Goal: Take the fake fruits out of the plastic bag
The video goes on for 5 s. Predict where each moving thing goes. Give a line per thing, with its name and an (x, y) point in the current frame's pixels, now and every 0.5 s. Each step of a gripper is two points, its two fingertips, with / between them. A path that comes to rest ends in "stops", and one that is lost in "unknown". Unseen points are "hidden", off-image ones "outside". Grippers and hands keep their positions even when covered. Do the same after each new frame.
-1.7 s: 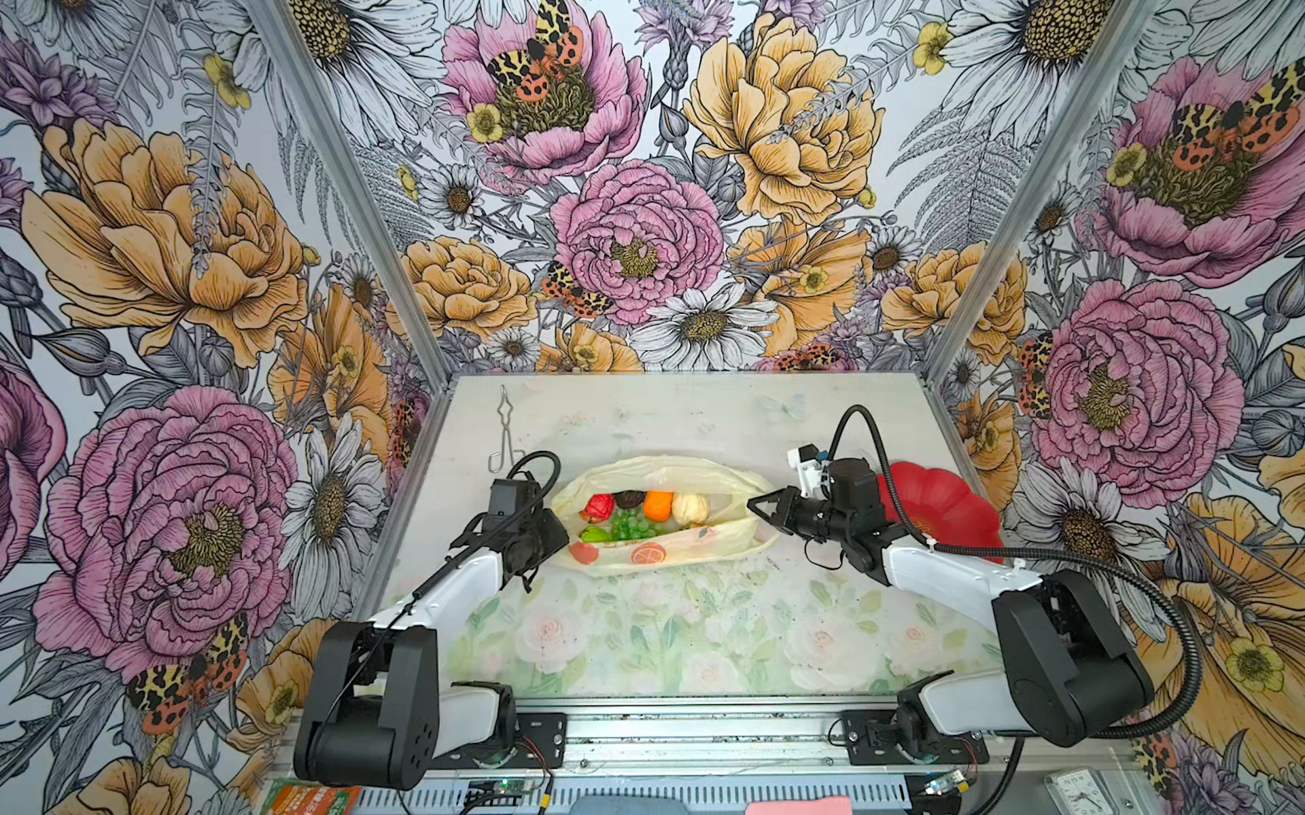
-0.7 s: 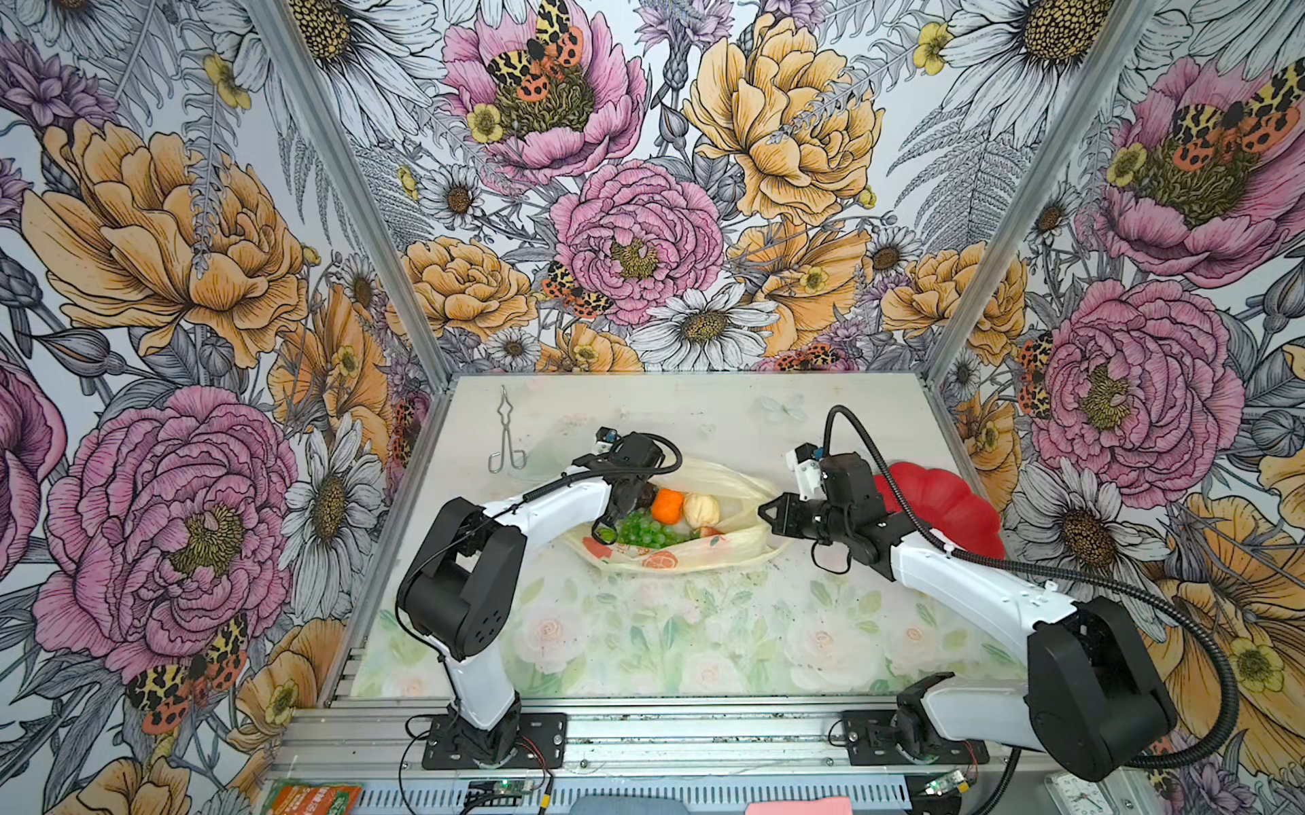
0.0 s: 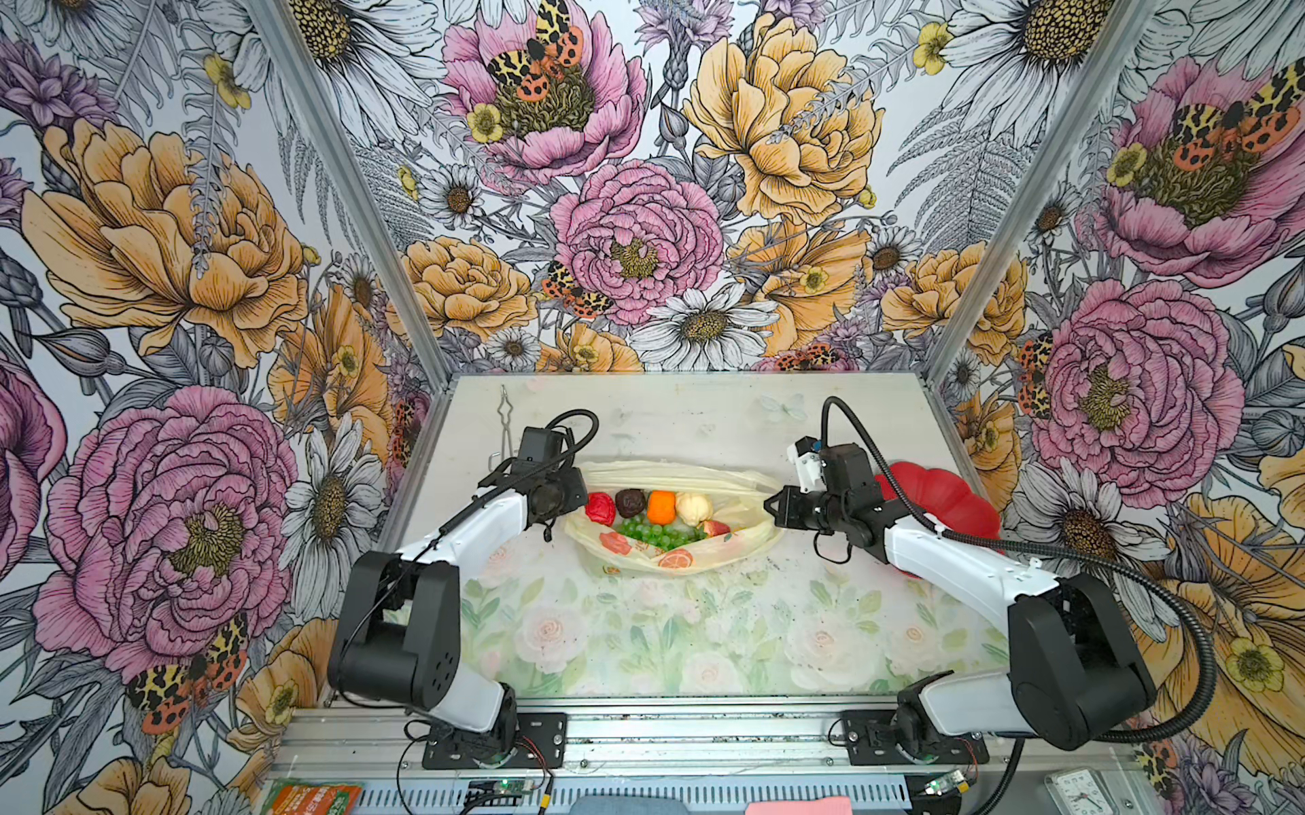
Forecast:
pale yellow plastic bag: (667, 515) (665, 501) (663, 487) (647, 489) (631, 490) (616, 481) (610, 476) (615, 488) stops
fake orange: (661, 507) (659, 490) (657, 473) (641, 473) (625, 473) (608, 471) (596, 469) stops
cream fake pear: (693, 507) (690, 493) (687, 479) (672, 474) (656, 469) (637, 461) (623, 455) stops
green fake grapes: (657, 534) (652, 521) (648, 507) (634, 507) (620, 507) (602, 503) (594, 500) (606, 503) stops
red fake apple: (600, 507) hidden hidden hidden hidden (558, 496) (553, 497) (559, 509) hidden hidden hidden
dark purple fake fruit: (630, 501) (630, 484) (630, 467) (614, 471) (597, 474) (580, 475) (570, 475) (572, 480) (573, 481) hidden hidden
fake strawberry: (714, 528) (708, 518) (701, 507) (685, 499) (669, 490) (659, 485) hidden (646, 479) stops
robot's left gripper: (573, 494)/(573, 494) (578, 443)/(589, 440) (567, 482)/(604, 472) (557, 515)/(557, 515) (542, 502)/(542, 502) (545, 529)/(545, 528) (549, 516)/(550, 515) (562, 539)/(562, 539) (579, 530)/(579, 530) stops
robot's right gripper: (765, 505)/(766, 505) (739, 477)/(740, 477) (719, 493)/(720, 493) (726, 491)/(727, 491) (693, 450)/(694, 450) (677, 437)/(678, 437) (666, 425)/(667, 425) (682, 443)/(709, 445) (791, 471)/(837, 476) (841, 517)/(894, 529) (826, 524)/(876, 534)

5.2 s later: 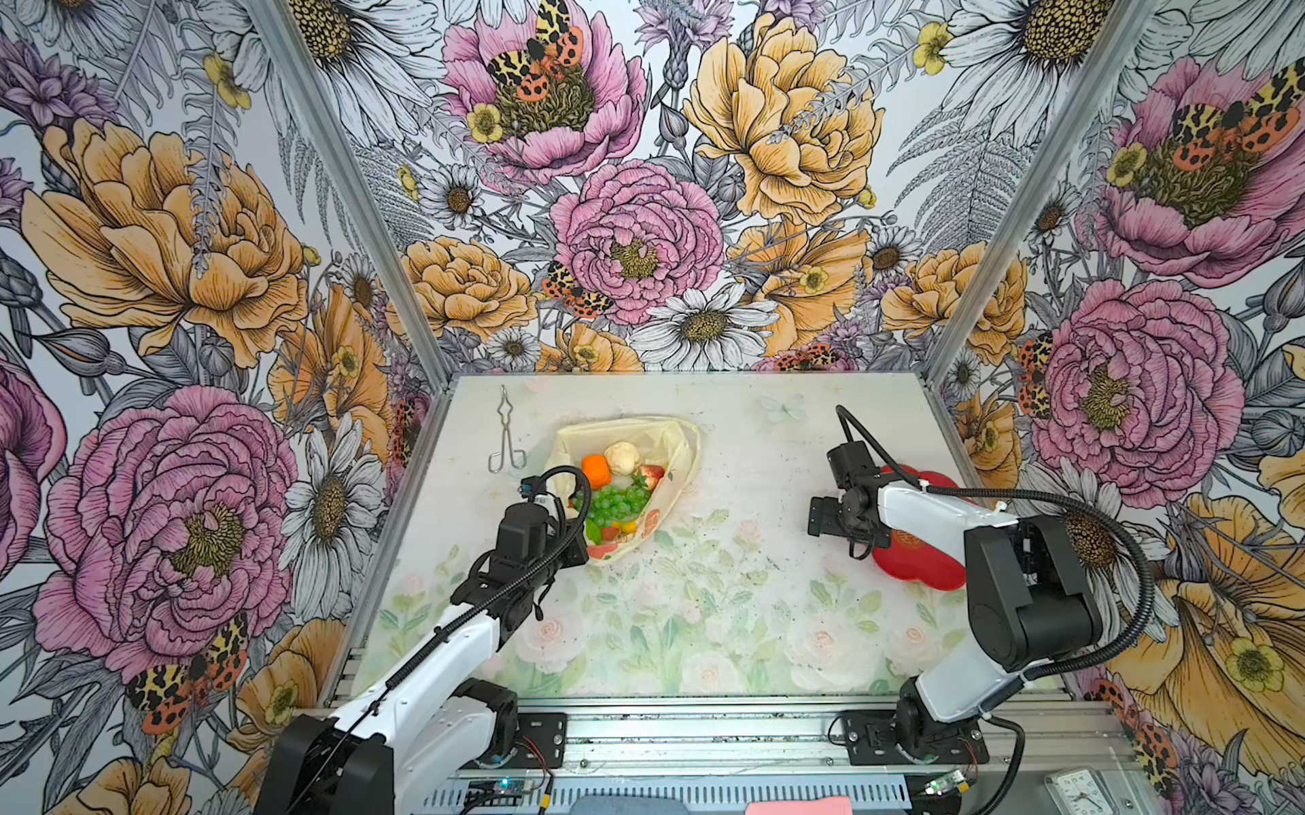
pale yellow plastic bag: (618, 485) (618, 485) (618, 485) (618, 485) (612, 494) (604, 511) stops
red flower-shaped plate: (928, 528) (864, 535) (800, 542) (759, 547) stops
round green fake fruit: (589, 530) (589, 530) (589, 530) (589, 530) (585, 539) (577, 555) stops
green fake grapes: (616, 503) (616, 503) (616, 503) (616, 503) (610, 511) (600, 527) stops
robot's left gripper: (582, 524)/(583, 524) (580, 523)/(581, 523) (581, 522)/(581, 522) (580, 522)/(580, 522) (581, 538)/(581, 538) (552, 571)/(552, 571) stops
robot's right gripper: (815, 527)/(865, 535) (762, 544)/(807, 544) (685, 561)/(728, 548) (652, 577)/(692, 560) (643, 519)/(683, 505) (601, 487)/(632, 477) (575, 494)/(603, 486) (579, 498)/(608, 490) (578, 492)/(605, 485) (578, 492)/(600, 486) (592, 478)/(614, 472)

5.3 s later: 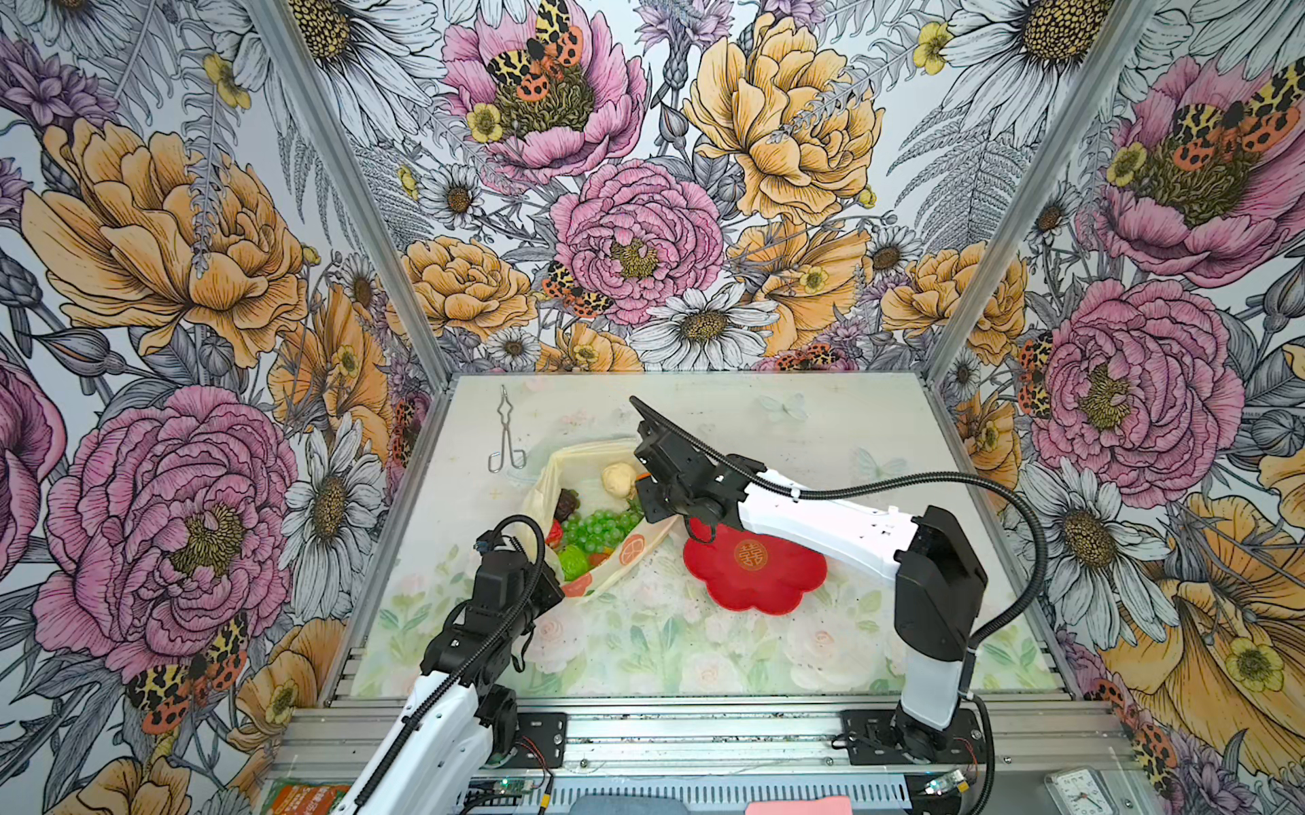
robot's right gripper: (641, 493)/(663, 484) (721, 527)/(743, 517) (747, 535)/(769, 523) (762, 541)/(782, 528) (751, 537)/(774, 519) (739, 544)/(769, 519) (694, 514)/(735, 496) (606, 496)/(645, 483) (599, 476)/(636, 470) (591, 478)/(623, 474) (588, 483)/(621, 479)

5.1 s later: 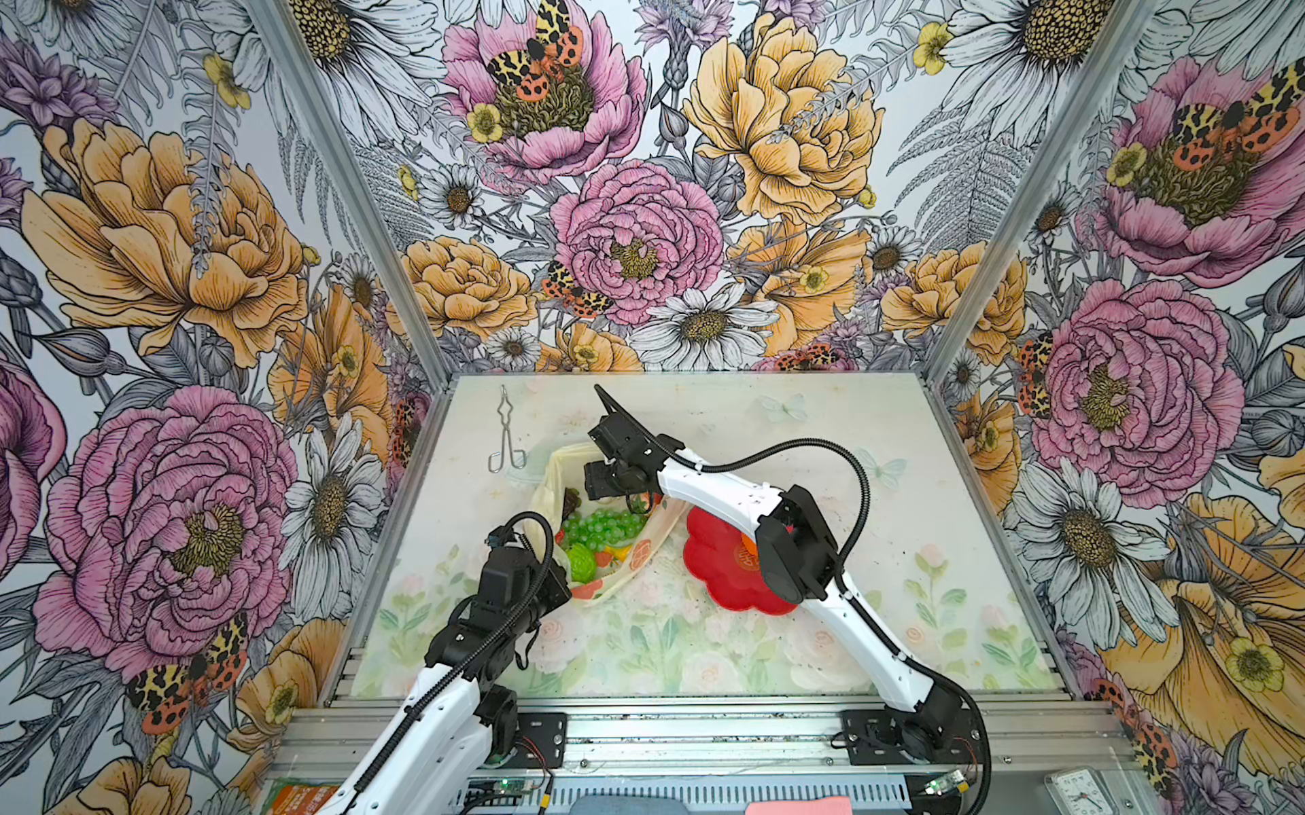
cream fake pear: hidden hidden hidden hidden (726, 504) (717, 517) (709, 529) (713, 531) stops
robot's left gripper: (563, 572)/(563, 572) (563, 573)/(563, 573) (565, 570)/(565, 570) (564, 569)/(564, 569) (564, 565)/(564, 565) (563, 564)/(564, 564) (562, 564)/(562, 564) (561, 566)/(562, 566) (561, 569)/(561, 569) (576, 588)/(577, 587) (573, 598)/(575, 596)
robot's right gripper: (588, 484)/(619, 480) (587, 492)/(616, 485) (601, 494)/(631, 485) (651, 496)/(683, 487) (728, 515)/(761, 509) (705, 526)/(734, 518) (695, 534)/(723, 524) (702, 539)/(733, 527) (700, 538)/(741, 524) (676, 522)/(716, 510) (594, 546)/(632, 531)

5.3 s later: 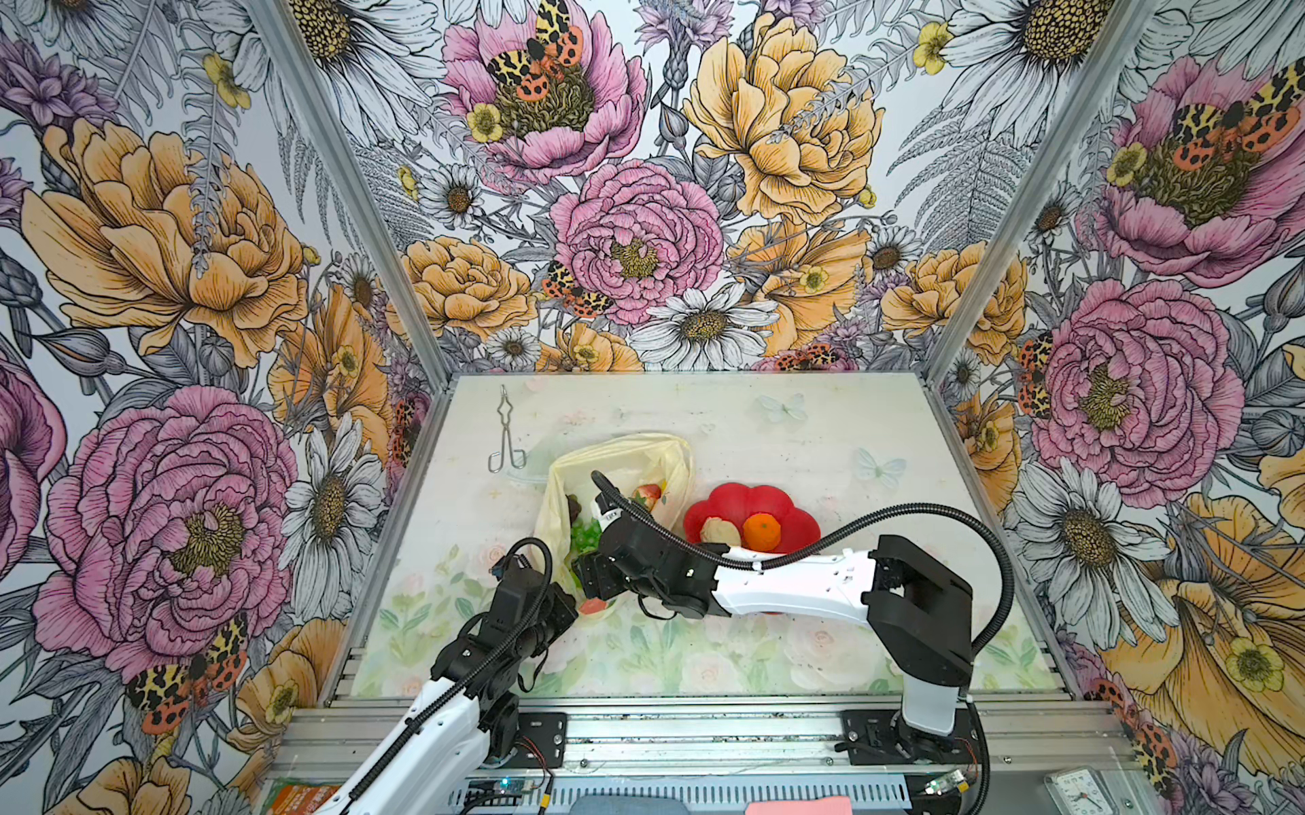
round green fake fruit: hidden hidden hidden hidden (583, 538) (600, 530) (644, 531) (687, 540) hidden hidden hidden
robot's right gripper: (575, 563)/(611, 549) (573, 572)/(611, 559) (576, 576)/(616, 563) (584, 576)/(615, 566) (578, 564)/(608, 553) (587, 551)/(618, 538) (625, 548)/(656, 535) (721, 560)/(753, 552) (766, 567)/(798, 566) (765, 570)/(799, 569) (759, 561)/(793, 558)

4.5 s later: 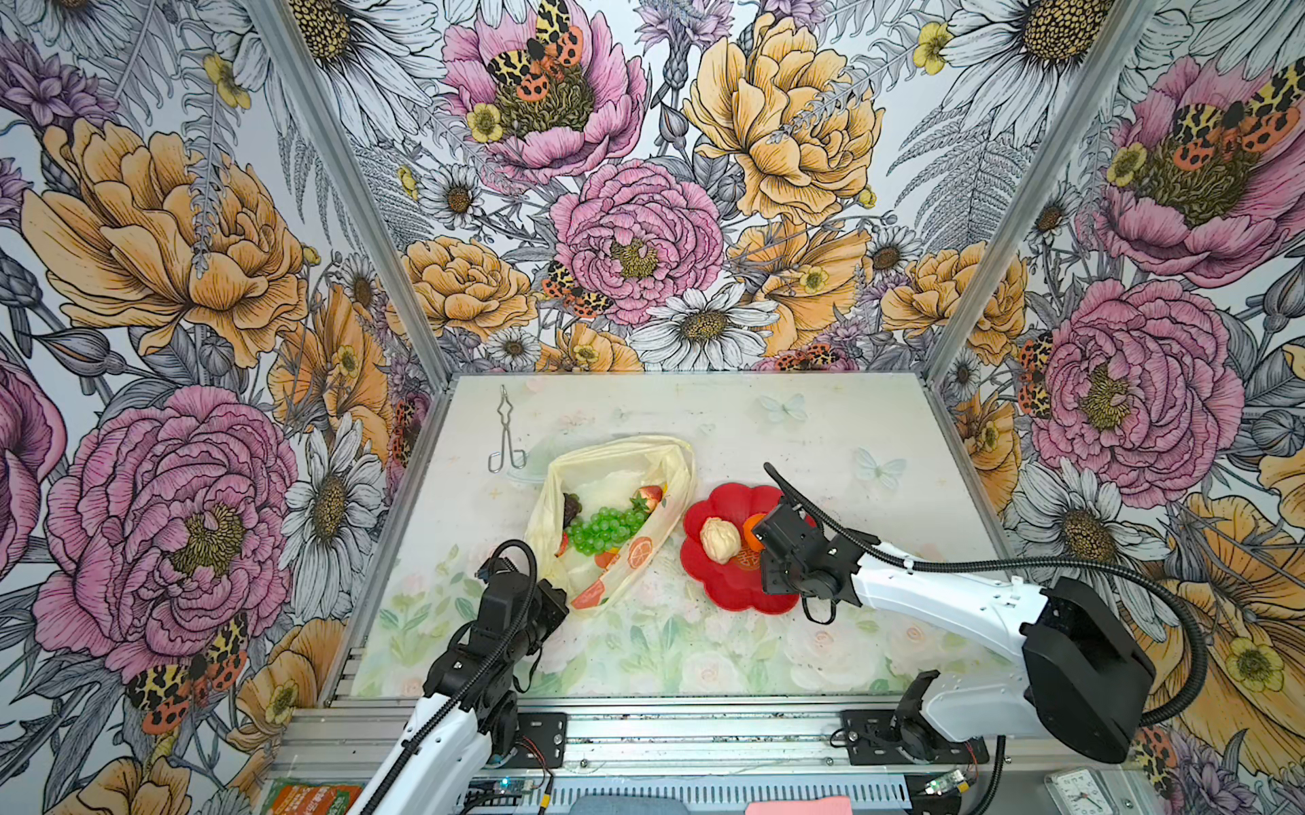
robot's left gripper: (563, 595)/(563, 595) (562, 595)/(562, 594) (561, 593)/(563, 590) (538, 608)/(559, 585) (511, 582)/(548, 548) (530, 527)/(569, 510) (510, 543)/(518, 536) (509, 557)/(510, 556) (532, 562)/(532, 562) (543, 566)/(544, 566) (547, 572)/(547, 572)
robot's right gripper: (765, 570)/(799, 569) (759, 561)/(793, 558) (755, 553)/(801, 550) (757, 535)/(810, 534) (763, 520)/(819, 521) (714, 522)/(767, 515) (641, 534)/(687, 526) (560, 543)/(600, 534) (548, 544)/(585, 541) (561, 557)/(594, 561) (554, 545)/(588, 554)

